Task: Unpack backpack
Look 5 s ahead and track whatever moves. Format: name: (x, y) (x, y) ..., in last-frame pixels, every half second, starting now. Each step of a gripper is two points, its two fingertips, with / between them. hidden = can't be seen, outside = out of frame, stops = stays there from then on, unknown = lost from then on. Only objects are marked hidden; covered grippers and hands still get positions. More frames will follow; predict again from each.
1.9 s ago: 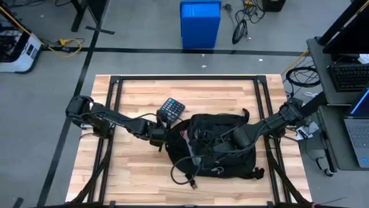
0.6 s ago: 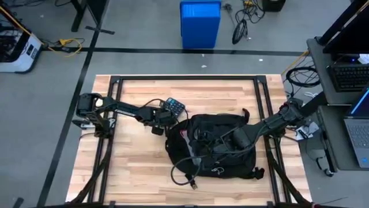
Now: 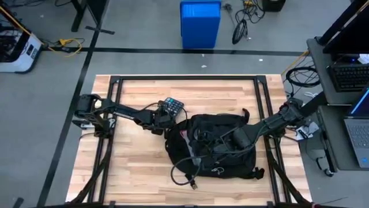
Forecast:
black calculator: (170, 110) (168, 115) (170, 125) (177, 139) (183, 142) hidden hidden hidden hidden hidden hidden
left gripper: (170, 116)/(171, 120) (166, 120)/(168, 124) (165, 130)/(167, 132) (170, 141)/(172, 144) (180, 143)/(181, 145) (188, 142)/(188, 145) (193, 143)/(194, 145) (190, 146)/(191, 149) (189, 142)/(187, 145) (191, 144)/(188, 146) (191, 144)/(188, 147)

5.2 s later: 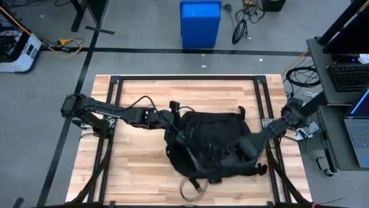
black backpack: (211, 145) (210, 142) (210, 132) (203, 138) (201, 139) (202, 140) (199, 138) (196, 138) (194, 141) (192, 143) (189, 143)
left gripper: (189, 144)/(186, 146) (189, 144)/(186, 146) (186, 142)/(184, 144) (182, 148)/(181, 152) (181, 151)/(180, 155) (182, 154)/(182, 157) (180, 154)/(181, 157) (179, 155)/(180, 158) (178, 157)/(180, 160) (178, 160)/(179, 162) (176, 161)/(178, 163)
right gripper: (199, 156)/(205, 153) (193, 178)/(206, 172) (207, 164)/(218, 161) (206, 165)/(216, 162) (205, 172)/(213, 168) (199, 178)/(207, 174) (197, 172)/(204, 169) (194, 172)/(201, 169) (189, 181)/(197, 176) (184, 189)/(193, 184) (182, 188)/(191, 183)

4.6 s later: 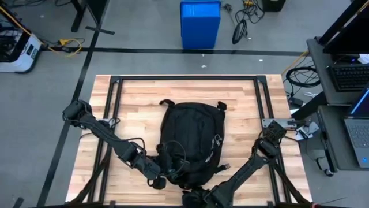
black backpack: (192, 144) (189, 142) (185, 141) (182, 139) (173, 136) (172, 136) (172, 134) (172, 133) stops
left gripper: (178, 161)/(179, 163) (176, 161)/(178, 163) (174, 161)/(176, 162) (172, 161)/(175, 162) (171, 159)/(173, 160) (171, 158)/(173, 160) (172, 157)/(174, 158) (171, 156)/(174, 157) stops
right gripper: (183, 191)/(192, 185) (182, 188)/(190, 182) (180, 185)/(189, 179) (179, 181)/(187, 176) (179, 177)/(185, 173) (178, 176)/(183, 173) (181, 178)/(186, 175) (187, 184)/(194, 181) (183, 181)/(191, 177) (179, 172)/(186, 169) (180, 169)/(183, 167)

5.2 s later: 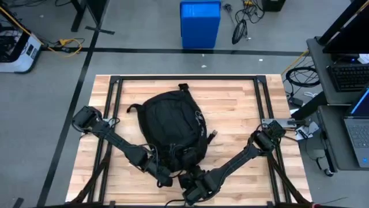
black backpack: (173, 131) (179, 133) (184, 134) (189, 135) (194, 133) (196, 133) stops
left gripper: (173, 154)/(175, 155) (171, 155)/(175, 157) (169, 156)/(174, 160) (172, 156)/(177, 162) (179, 157)/(182, 161) (182, 157)/(184, 160) stops
right gripper: (180, 168)/(183, 166) (189, 172)/(192, 170) (197, 176)/(201, 174) (201, 177)/(204, 174) (201, 175)/(205, 173) (196, 176)/(202, 173) (188, 180)/(196, 176) (182, 180)/(192, 175) (182, 175)/(191, 171) (181, 171)/(190, 167) (180, 168)/(190, 165)

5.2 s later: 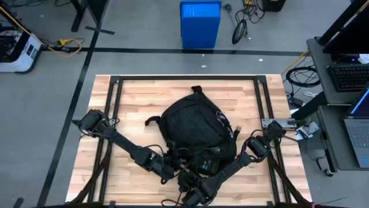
black backpack: (197, 134) (197, 132) (197, 132) (197, 132) (196, 132) (196, 132) (196, 132) (194, 130) (191, 127) (190, 125) (189, 124)
right gripper: (180, 168)/(189, 165) (182, 164)/(187, 161) (183, 162)/(186, 161) (183, 162)/(185, 161) (189, 172)/(192, 171) (195, 179)/(200, 176) (189, 173)/(195, 170) (183, 166)/(189, 164) (184, 162)/(189, 160) stops

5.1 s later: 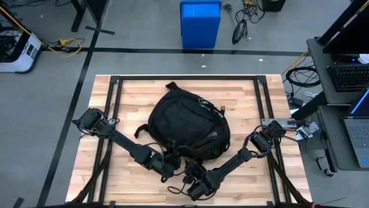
black backpack: (189, 124) (184, 123) (183, 123) (182, 124) (183, 127) (184, 132) (185, 134) (186, 135) (186, 134) (187, 136) (187, 142)
left gripper: (181, 153)/(183, 155) (181, 153)/(183, 155) (179, 153)/(181, 155) (177, 154)/(179, 156) (175, 157)/(179, 161) (171, 161)/(178, 169) (178, 168)/(187, 179) (190, 176)/(202, 189) (191, 166)/(197, 172) (187, 166)/(191, 169) (181, 173)/(184, 176)
right gripper: (186, 161)/(187, 159) (184, 156)/(186, 155) (193, 159)/(195, 158) (205, 163)/(207, 162) (214, 167)/(216, 166) (221, 171)/(223, 170) (222, 174)/(224, 173) (220, 176)/(222, 175) (219, 177)/(221, 176) (217, 183)/(219, 182) (215, 193)/(217, 192)

